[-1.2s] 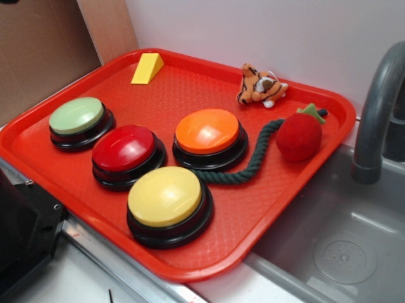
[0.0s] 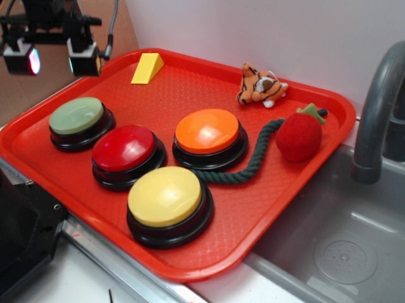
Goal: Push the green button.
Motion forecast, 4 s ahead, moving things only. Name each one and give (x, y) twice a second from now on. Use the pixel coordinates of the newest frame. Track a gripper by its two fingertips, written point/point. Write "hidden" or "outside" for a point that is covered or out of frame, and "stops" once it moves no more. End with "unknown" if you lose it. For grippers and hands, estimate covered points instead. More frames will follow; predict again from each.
robot's right gripper: (33, 72)/(84, 73) (35, 94)/(83, 95) (50, 103)/(94, 105) (58, 107)/(102, 110) (46, 97)/(88, 99) (34, 83)/(76, 87) (29, 70)/(73, 76) (22, 58)/(67, 64) (22, 55)/(66, 62)

